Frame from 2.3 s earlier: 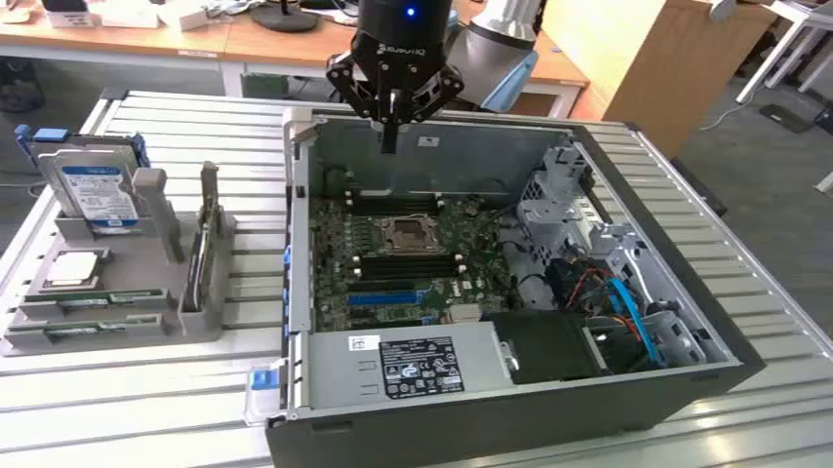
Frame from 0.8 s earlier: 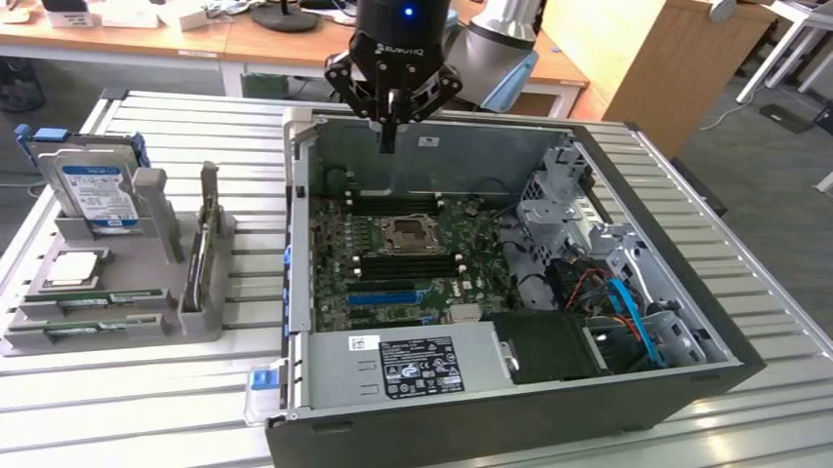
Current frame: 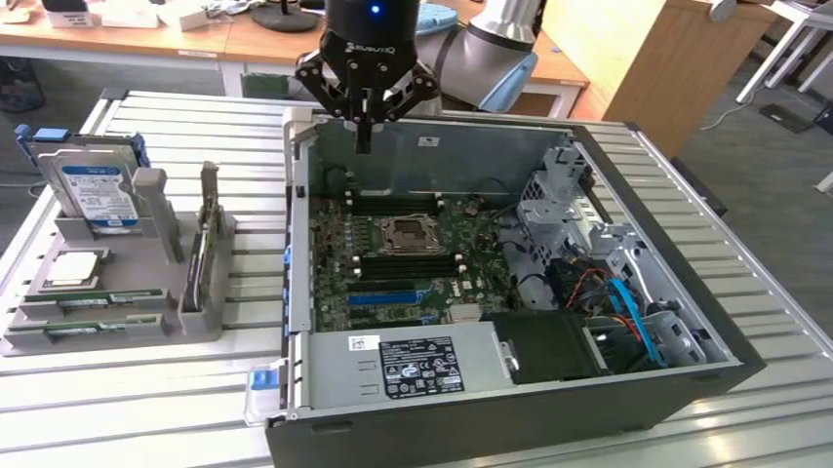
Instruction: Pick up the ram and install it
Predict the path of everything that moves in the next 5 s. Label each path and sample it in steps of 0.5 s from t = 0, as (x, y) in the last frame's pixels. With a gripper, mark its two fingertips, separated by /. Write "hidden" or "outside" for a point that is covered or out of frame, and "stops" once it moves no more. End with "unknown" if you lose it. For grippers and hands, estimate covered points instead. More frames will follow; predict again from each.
black robot gripper: (359, 152)/(367, 152) (342, 152)/(350, 152) (324, 151)/(332, 151) (307, 151)/(315, 151) (290, 151)/(298, 151) (273, 151)/(281, 151) (257, 151)/(266, 151) (241, 151)/(251, 151) (224, 150)/(234, 150) (206, 149)/(217, 149) (186, 149)/(197, 149)

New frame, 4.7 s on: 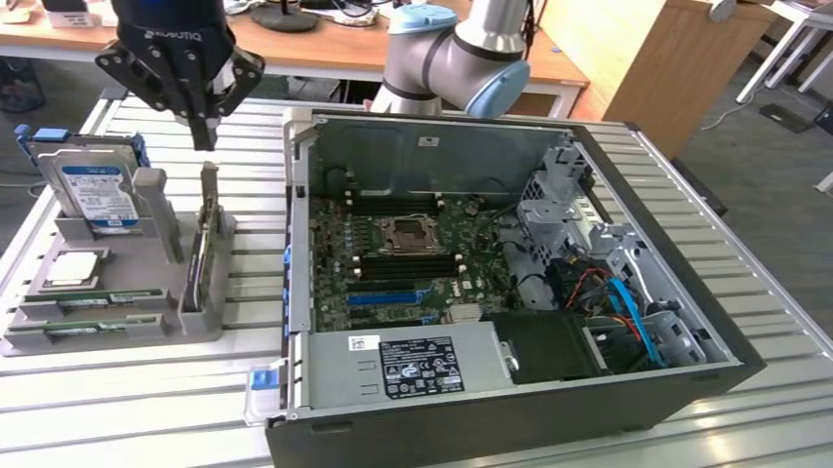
black robot gripper: (199, 149)/(211, 149) (177, 149)/(189, 149) (157, 148)/(169, 148) (139, 148)/(151, 148) (120, 148)/(132, 147) (101, 147)/(114, 146) (83, 146)/(95, 145) (64, 146)/(77, 144) (48, 146)/(61, 144) stops

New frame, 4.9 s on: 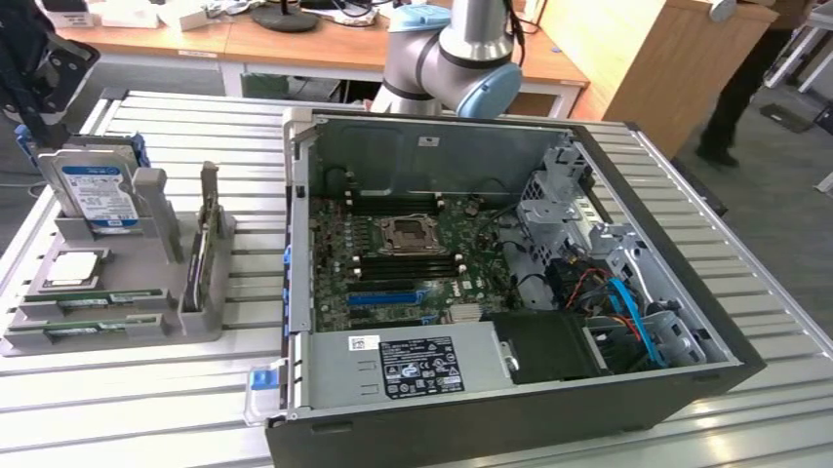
black robot gripper: (46, 147)/(60, 146) (44, 151)/(57, 149) (42, 156)/(55, 155) (39, 160)/(52, 159) stops

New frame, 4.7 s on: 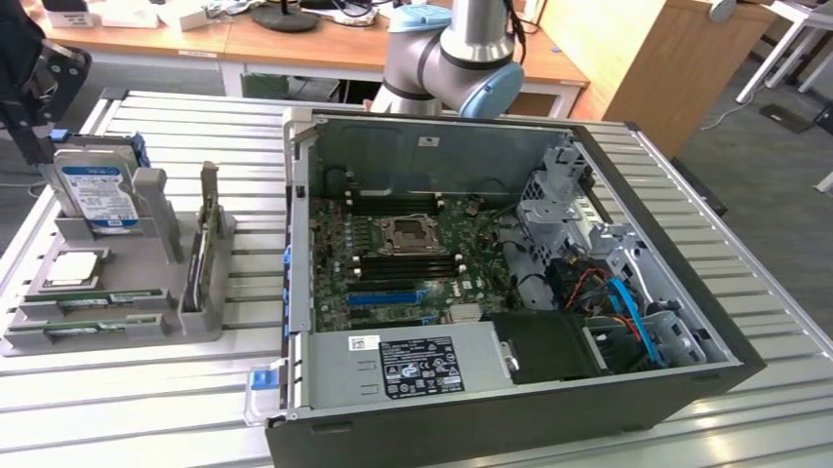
black robot gripper: (36, 164)/(49, 161) (35, 165)/(48, 163) (33, 167)/(46, 165) (31, 169)/(44, 166) (29, 171)/(42, 168) (28, 173)/(41, 170) (27, 175)/(39, 173) (27, 177)/(39, 174) stops

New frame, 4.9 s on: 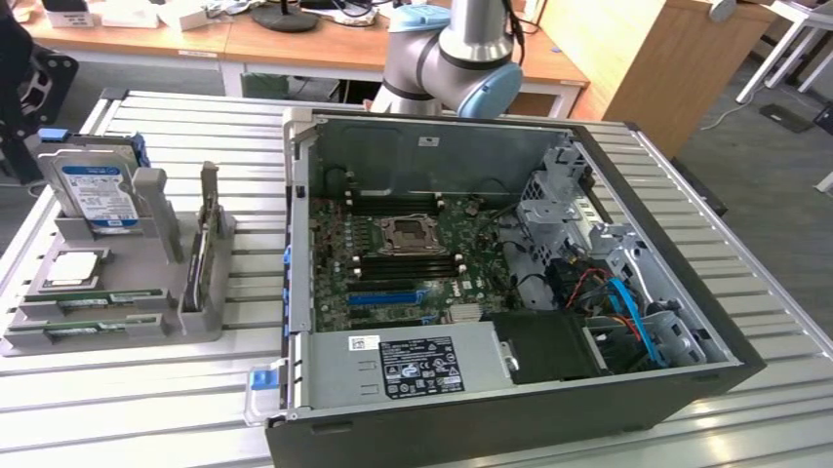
black robot gripper: (27, 182)/(39, 178) (29, 183)/(40, 179) (30, 184)/(41, 179) (32, 185)/(43, 180) (33, 186)/(44, 180) (36, 185)/(47, 180) (43, 180)/(52, 175) (44, 179)/(53, 174) (44, 179)/(54, 174) (45, 176)/(55, 171) (48, 172)/(57, 167)

